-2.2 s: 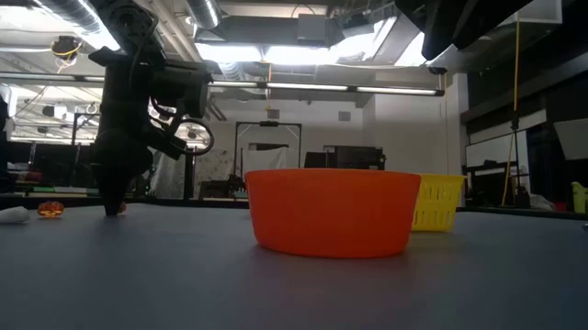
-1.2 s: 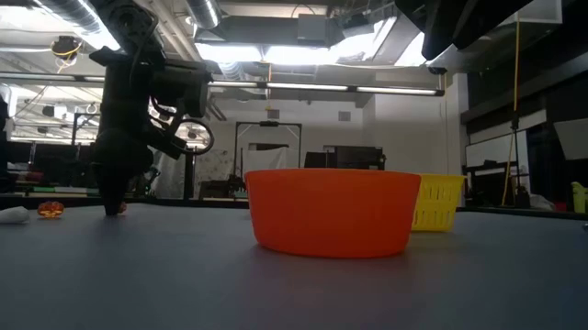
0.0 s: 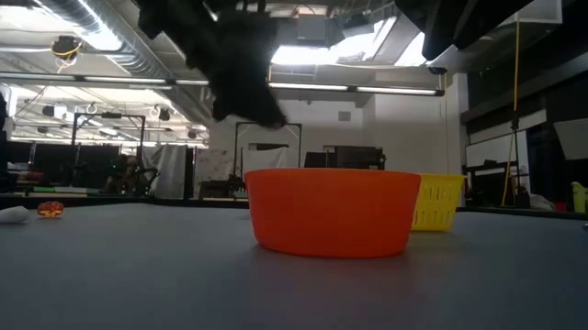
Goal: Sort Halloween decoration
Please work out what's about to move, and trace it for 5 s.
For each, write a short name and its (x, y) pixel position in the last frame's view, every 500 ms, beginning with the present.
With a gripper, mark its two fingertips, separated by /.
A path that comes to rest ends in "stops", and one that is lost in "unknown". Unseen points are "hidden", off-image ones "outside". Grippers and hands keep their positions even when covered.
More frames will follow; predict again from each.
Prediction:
orange translucent pumpkin: (278, 124) (331, 120) (338, 160) hidden hidden hidden hidden hidden hidden hidden hidden
robot's left gripper: (275, 132)/(278, 128) (337, 122)/(342, 117) (338, 161)/(345, 158) stops
robot's right gripper: (456, 47)/(428, 58) (456, 47)/(428, 57) (456, 47)/(429, 58) (486, 76)/(457, 83) (521, 102)/(503, 104) outside/(571, 105) outside outside outside outside outside

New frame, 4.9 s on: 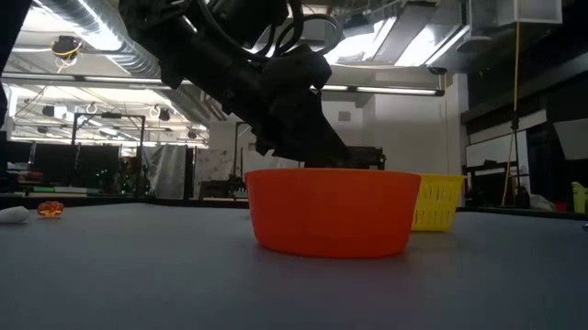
robot's left gripper: (336, 163)/(348, 156) (336, 163)/(348, 157) (336, 163)/(348, 157) (336, 163)/(348, 157) (331, 114)/(340, 105) (230, 72)/(224, 56) (100, 52)/(70, 11) outside outside outside outside
robot's right gripper: outside outside outside outside (586, 155)/(548, 157) (359, 126)/(350, 123) (329, 147)/(325, 143) (328, 155)/(325, 152) stops

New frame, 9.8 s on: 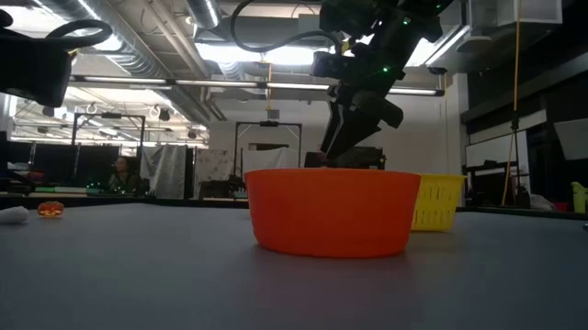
white ghost figure: hidden hidden hidden hidden hidden (3, 220) (102, 195) (231, 157) (295, 136) (279, 159) (282, 160)
robot's left gripper: outside outside outside outside outside outside (71, 208)/(71, 208) (231, 163)/(233, 163) (293, 135)/(296, 136) (272, 159)/(275, 159) (283, 155)/(285, 155)
robot's right gripper: (329, 158)/(324, 151) (329, 158)/(324, 151) (329, 158)/(324, 151) (329, 158)/(324, 151) (329, 158)/(324, 151) (329, 158)/(324, 151) (330, 156)/(325, 149) (365, 125)/(358, 122) (434, 102)/(418, 106) (502, 70)/(474, 87) (550, 47)/(509, 72)

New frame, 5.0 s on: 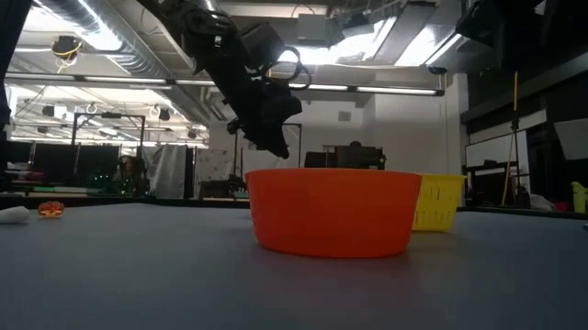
robot's left gripper: (282, 155)/(285, 155) (282, 155)/(289, 155) (282, 155)/(289, 155) (281, 155)/(289, 155) (281, 155)/(289, 155) (281, 155)/(289, 155) (281, 155)/(289, 155) (284, 144)/(291, 143) (265, 86)/(270, 82) (212, 47)/(211, 34) (204, 30)/(201, 15)
robot's right gripper: (548, 49)/(507, 74) (555, 21)/(507, 54) outside outside outside outside outside outside (464, 89)/(453, 88) (341, 112)/(340, 109) (306, 132)/(307, 131)

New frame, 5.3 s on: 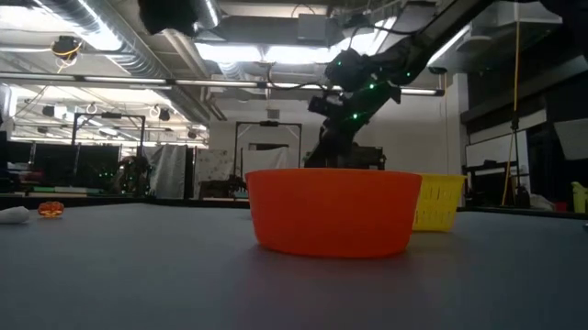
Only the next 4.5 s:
robot's left gripper: (200, 34)/(197, 18) (119, 78)/(114, 65) (55, 154)/(43, 151) (19, 203)/(0, 202) (16, 222)/outside (14, 223)/outside (11, 223)/outside (40, 212)/(31, 209) (17, 211)/(5, 206) (21, 211)/(9, 206)
robot's right gripper: (307, 160)/(308, 158) (308, 171)/(309, 166) stops

